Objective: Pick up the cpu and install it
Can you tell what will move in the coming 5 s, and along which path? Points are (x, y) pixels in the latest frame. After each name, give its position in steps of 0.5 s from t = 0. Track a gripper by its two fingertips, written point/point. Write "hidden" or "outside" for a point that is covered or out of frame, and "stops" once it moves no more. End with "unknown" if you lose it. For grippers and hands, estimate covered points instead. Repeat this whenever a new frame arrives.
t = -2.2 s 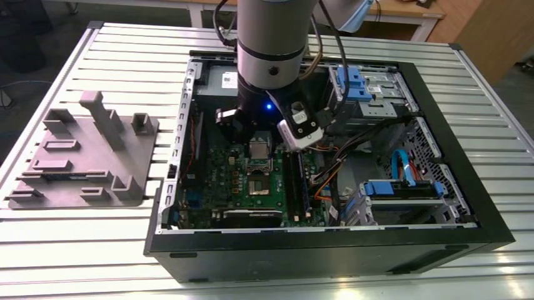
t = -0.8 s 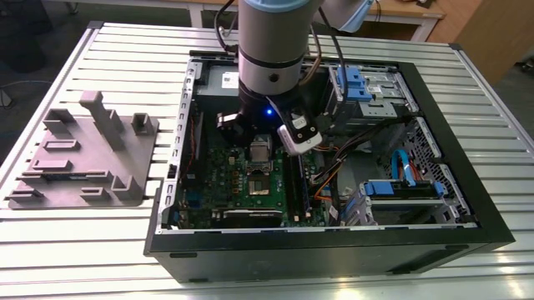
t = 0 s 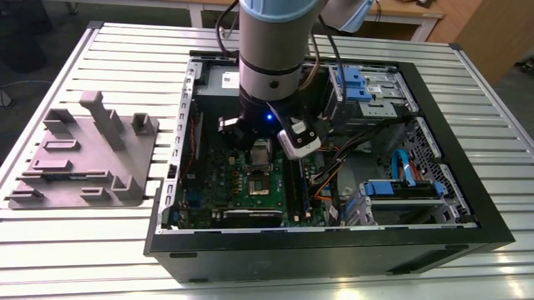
square silver CPU: (259, 157) (259, 161) (259, 165) (259, 169) (260, 172) (260, 174) (260, 177) (260, 179) (260, 181) stops
robot gripper: (249, 160)/(270, 160) (249, 163)/(270, 163) (249, 167)/(270, 167) (249, 170)/(270, 170) (249, 173)/(270, 173) (249, 176)/(270, 176) (249, 179)/(270, 179) (249, 181)/(270, 181) (249, 182)/(270, 182) stops

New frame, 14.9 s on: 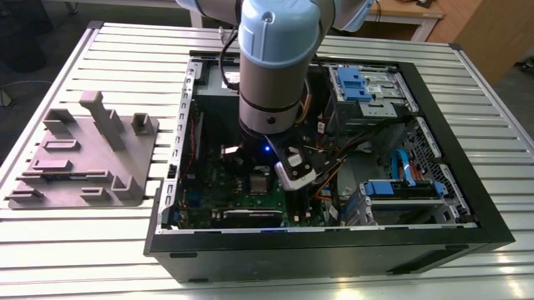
robot gripper: (247, 183)/(271, 183) (249, 181)/(269, 181) (253, 181)/(265, 181) (256, 182)/(262, 182) (256, 182)/(262, 182) (256, 180)/(262, 180) (257, 178)/(262, 178) (257, 177)/(263, 177) (257, 173)/(263, 173) (258, 169)/(264, 169) (258, 168)/(264, 168)

